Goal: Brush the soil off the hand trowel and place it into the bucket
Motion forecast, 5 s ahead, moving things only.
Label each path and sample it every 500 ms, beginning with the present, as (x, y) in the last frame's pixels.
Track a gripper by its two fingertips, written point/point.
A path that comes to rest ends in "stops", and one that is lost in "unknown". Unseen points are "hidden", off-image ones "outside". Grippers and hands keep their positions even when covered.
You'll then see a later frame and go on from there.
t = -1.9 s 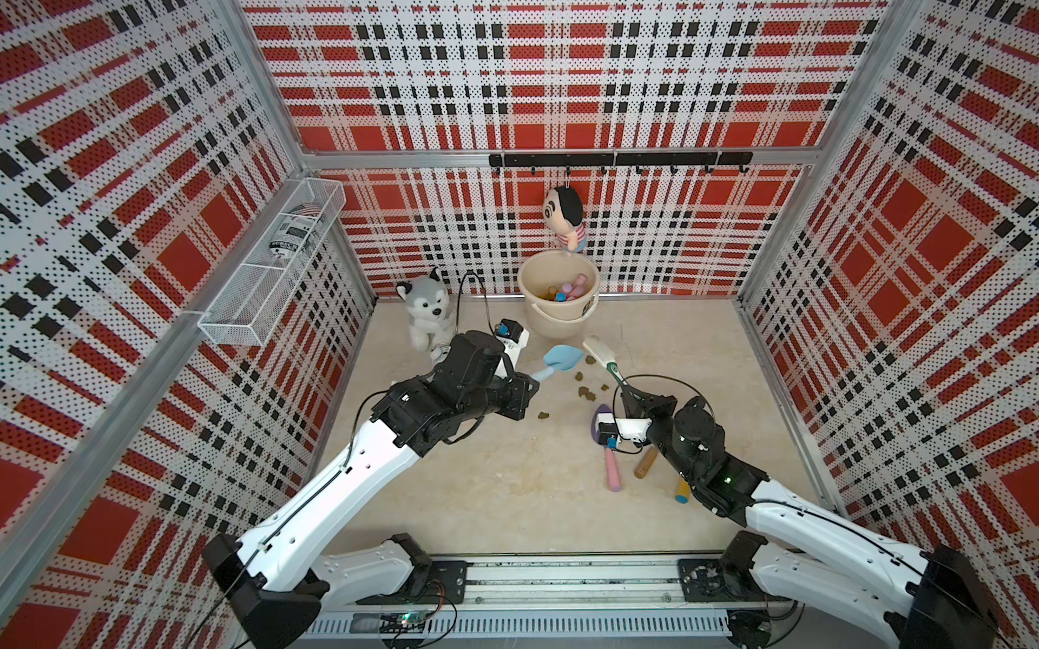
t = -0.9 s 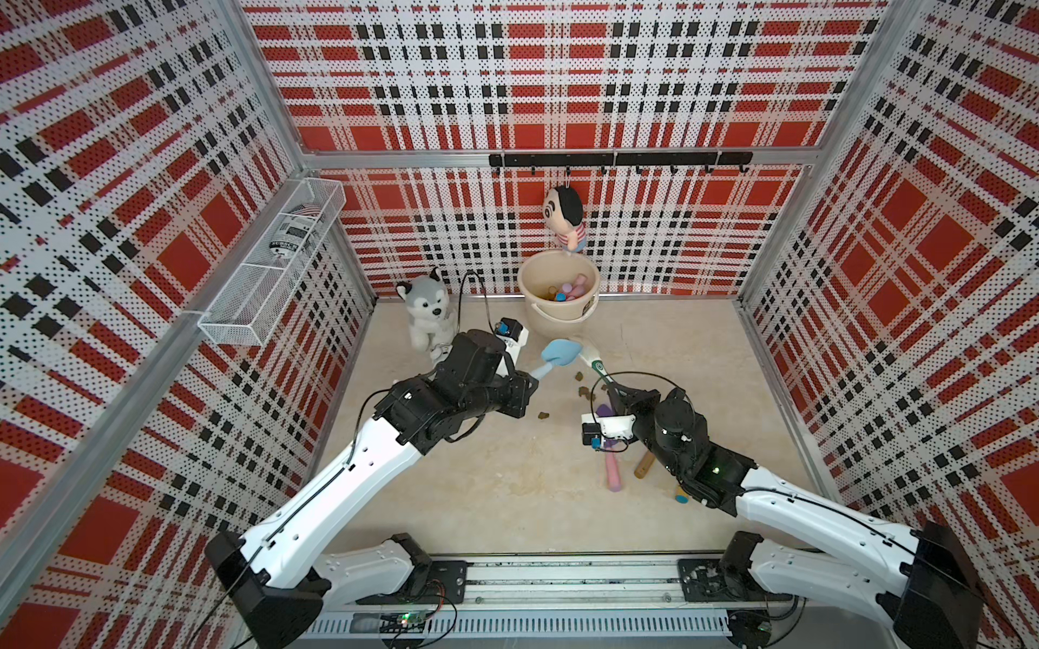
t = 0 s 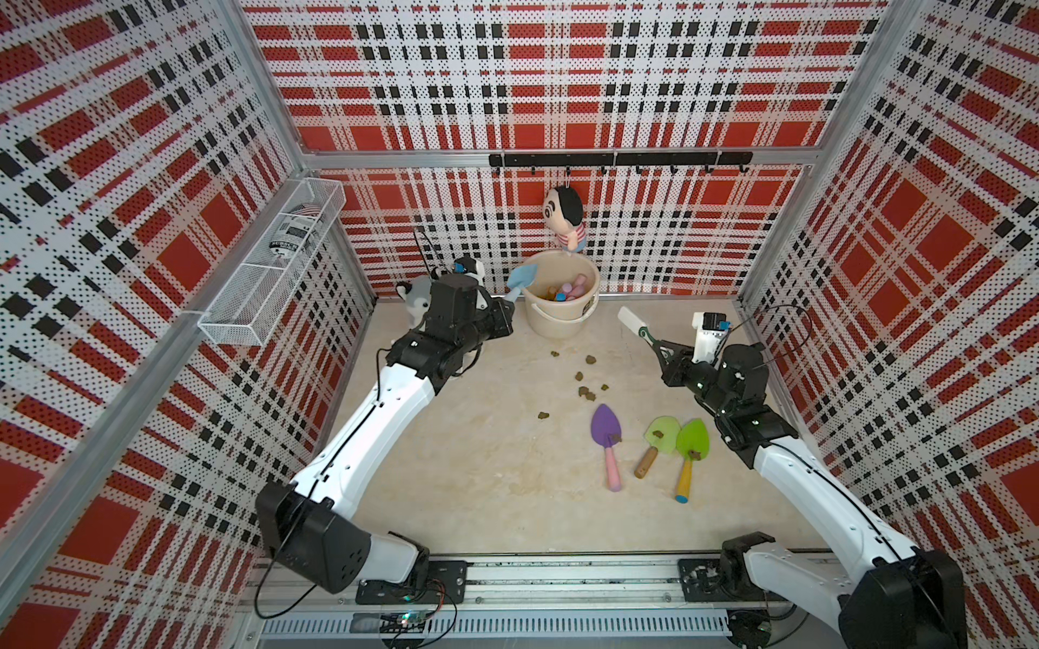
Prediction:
light blue trowel: (516, 287) (533, 267) (547, 264) hidden hidden hidden (547, 295) stops
white and green brush: (648, 337) (645, 343) (660, 347) (663, 348) (667, 349) (670, 353) (674, 362) stops
robot's left gripper: (502, 309)/(512, 307) (523, 281)/(532, 277) (535, 284)/(544, 281) (532, 290)/(549, 285) (548, 299)/(570, 295) (591, 400)/(615, 402) (595, 447)/(624, 454) (599, 468)/(627, 477) (596, 473)/(621, 482) (589, 478)/(607, 484) (593, 476)/(604, 480)
robot's right gripper: (654, 344)/(658, 344) (658, 349)/(661, 351) (673, 353)/(677, 356) (676, 356)/(680, 358) (677, 356)/(680, 358) (682, 359)/(686, 361) (684, 368)/(688, 370) stops

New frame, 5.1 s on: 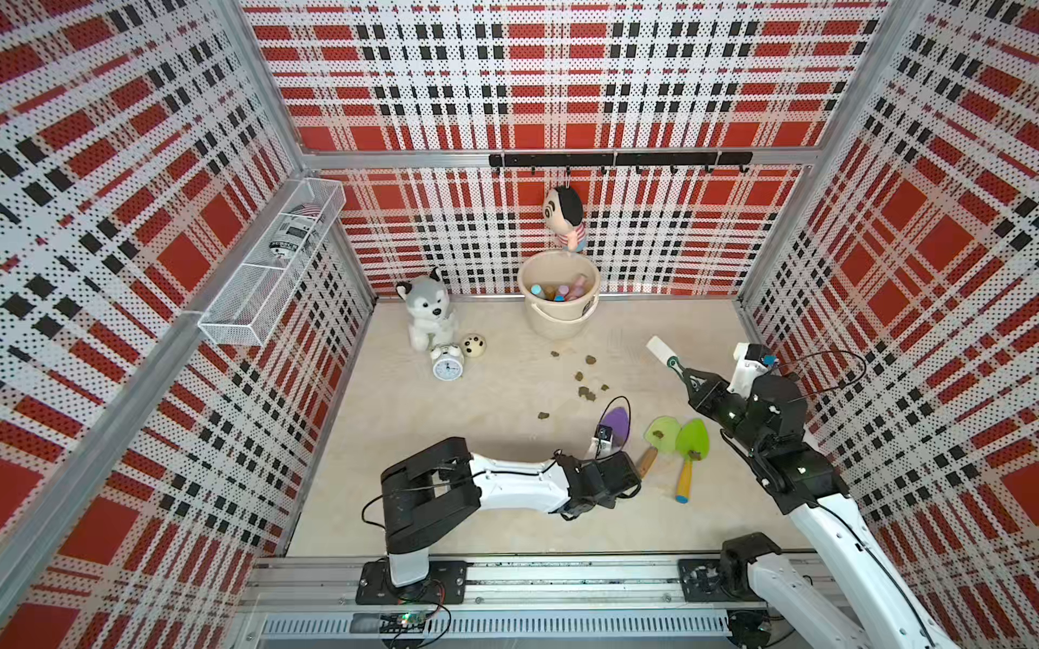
purple trowel with pink handle: (610, 445) (584, 420) (552, 396) (543, 397) (545, 403) (553, 408) (556, 400) (553, 393) stops
white and green brush: (675, 365) (660, 367) (621, 383) (589, 402) (597, 397) (596, 395) (610, 389) (621, 384) (619, 383) (613, 389) (604, 400)
robot's left gripper: (593, 475)/(604, 478) (578, 460)/(589, 462) (518, 420)/(529, 422) (519, 429)/(530, 432) (520, 429)/(531, 432) (530, 431)/(540, 435) (531, 421)/(542, 425) (529, 413)/(540, 416) (528, 412)/(539, 416) (518, 398)/(528, 400) (526, 408)/(536, 410)
robot's right gripper: (686, 372)/(690, 374) (683, 372)/(687, 375) (633, 379)/(636, 380) (602, 405)/(604, 405) (610, 401)/(613, 401) (603, 395)/(605, 396) (624, 394)/(627, 395) (616, 394)/(617, 394) (622, 395)/(625, 395) (645, 384)/(650, 382) (600, 438)/(602, 432)

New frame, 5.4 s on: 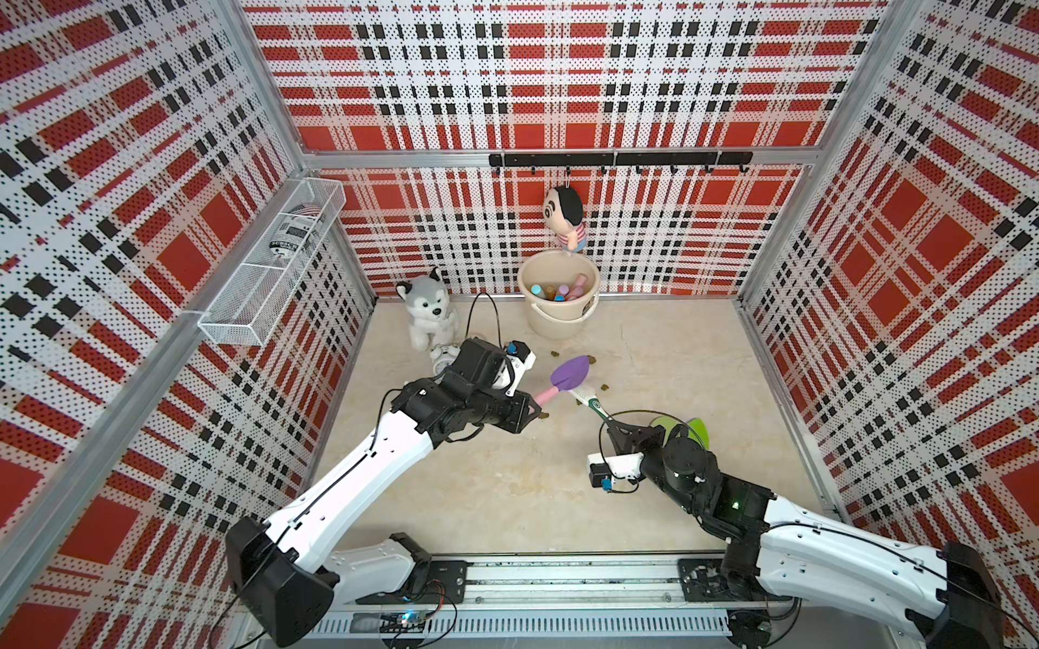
purple trowel with pink handle: (558, 383) (555, 389) (555, 389) (558, 388) (544, 334) (530, 280) (534, 276) (542, 284) (550, 292) stops
white and green brush: (597, 409) (620, 398) (593, 415) (609, 396) (621, 376) (632, 356) (636, 354) (637, 356) (638, 359) (672, 357) (706, 360)
robot's left gripper: (530, 410)/(540, 413) (526, 410)/(536, 413) (527, 411)/(537, 414) (530, 412)/(540, 416) (519, 375)/(529, 377) (511, 300)/(521, 297) (528, 285)/(537, 283) (531, 295)/(540, 293) (536, 288)/(555, 286) (566, 338)/(588, 338) (636, 429)/(658, 437)
robot's right gripper: (611, 427)/(611, 422) (629, 419)/(631, 414) (607, 433)/(606, 427) (618, 413)/(618, 408) (642, 379)/(646, 375) (648, 350)/(652, 351) (644, 360)/(646, 362) (650, 361)/(653, 363) (651, 362)/(654, 364) (683, 362)/(686, 365) (719, 367)/(723, 371)

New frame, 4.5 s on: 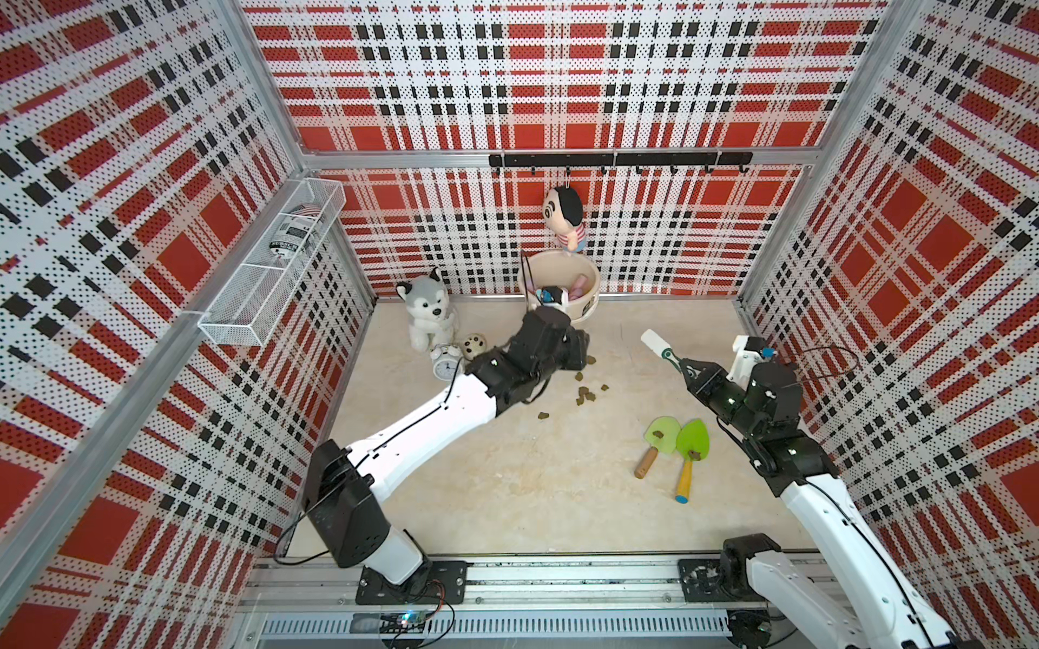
light green trowel with wooden handle: (656, 446) (657, 446) (659, 446) (662, 446) (664, 446) (634, 425) (559, 397) (538, 394) stops
white and green brush: (672, 357) (706, 360) (714, 365) (716, 367) (718, 367) (713, 368) (666, 355) (594, 382) (590, 388) stops
robot's left gripper: (566, 338)/(588, 338) (636, 429)/(658, 437) (639, 454)/(661, 465) (636, 463)/(655, 473) (641, 465)/(651, 470) (618, 450)/(628, 454) (539, 421)/(549, 424) (521, 414)/(530, 416) (523, 415)/(532, 418) (526, 416)/(536, 419) (523, 407)/(533, 409)
robot's right gripper: (683, 362)/(686, 365) (719, 367)/(723, 371) (722, 371)/(726, 374) (724, 374)/(729, 377) (726, 374)/(730, 377) (722, 374)/(726, 377) (682, 361)/(686, 363) (604, 389)/(605, 389) (601, 392)/(603, 393) (608, 386)/(610, 386) (598, 395)/(600, 396)

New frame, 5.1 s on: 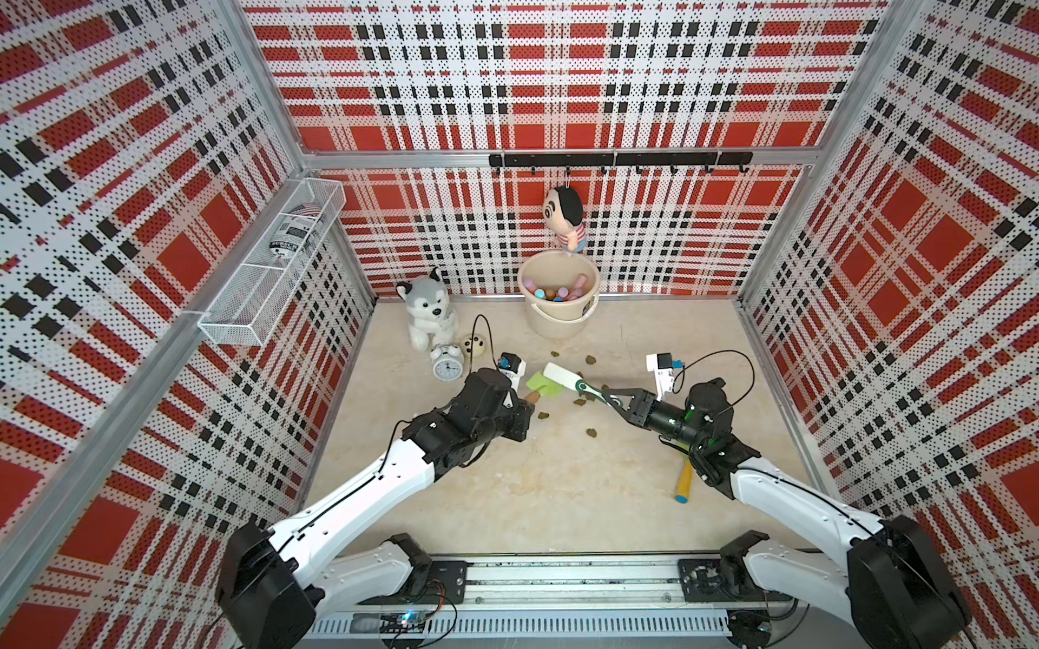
light green trowel with wooden handle: (539, 393) (535, 378) (532, 367) (532, 370) (532, 375) (532, 376) (528, 373) (522, 366) (518, 358) (518, 349) (538, 300)
white and green brush: (586, 389) (575, 400) (567, 406) (576, 392) (593, 387) (569, 405) (567, 387) (562, 367) (573, 348) (610, 331) (650, 326)
robot's left gripper: (522, 405)/(532, 408) (508, 380)/(518, 381) (511, 388)/(521, 389) (513, 393)/(522, 394) (512, 395)/(521, 396) (512, 398)/(521, 399) (509, 399)/(518, 401) (503, 395)/(513, 398) (504, 377)/(514, 379) (501, 372)/(511, 374) (526, 327)/(534, 324)
robot's right gripper: (604, 392)/(606, 393) (634, 380)/(638, 378) (580, 426)/(582, 419) (585, 407)/(586, 401) (603, 408)/(605, 402) (577, 423)/(576, 417) (602, 392)/(603, 387) (605, 353)/(610, 349) (579, 358)/(581, 357) (628, 338)/(630, 339) (671, 332)/(674, 333)

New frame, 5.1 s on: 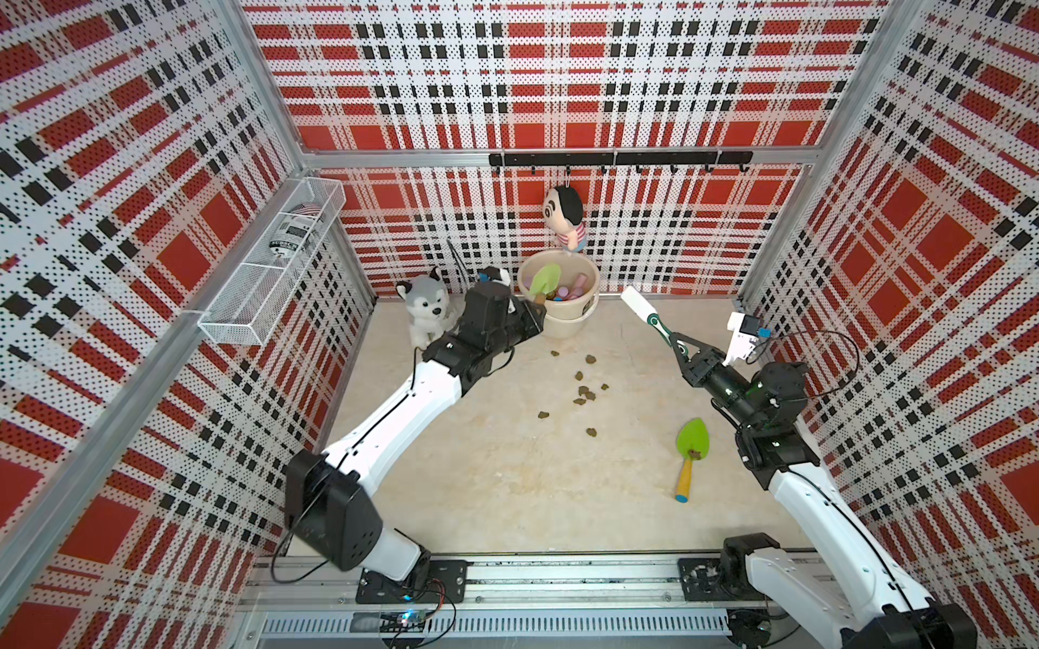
green trowel with yellow handle: (688, 458) (688, 458) (688, 458) (688, 458) (688, 458) (688, 458) (688, 458) (688, 458) (690, 458) (680, 453) (642, 437)
white and green brush: (657, 325) (665, 330) (670, 336) (674, 343) (699, 345) (748, 356) (773, 370) (781, 375) (781, 375) (778, 374) (758, 371)
robot's left gripper: (535, 314)/(543, 309) (552, 300)/(558, 294) (557, 293)/(564, 287) (550, 293)/(571, 275) (585, 319)/(615, 308) (655, 416)/(688, 421) (681, 452)/(710, 462) (677, 471)/(699, 481) (676, 477)/(687, 483) (666, 472)/(677, 477) (623, 457)/(634, 462)
robot's right gripper: (672, 336)/(675, 337) (680, 343)/(683, 344) (685, 351)/(689, 352) (686, 356)/(690, 356) (703, 350)/(707, 352) (756, 366)/(760, 370) (783, 384)/(788, 388) (784, 386)/(789, 390) (784, 386)/(789, 390) (782, 386)/(788, 390) (766, 378)/(771, 382)

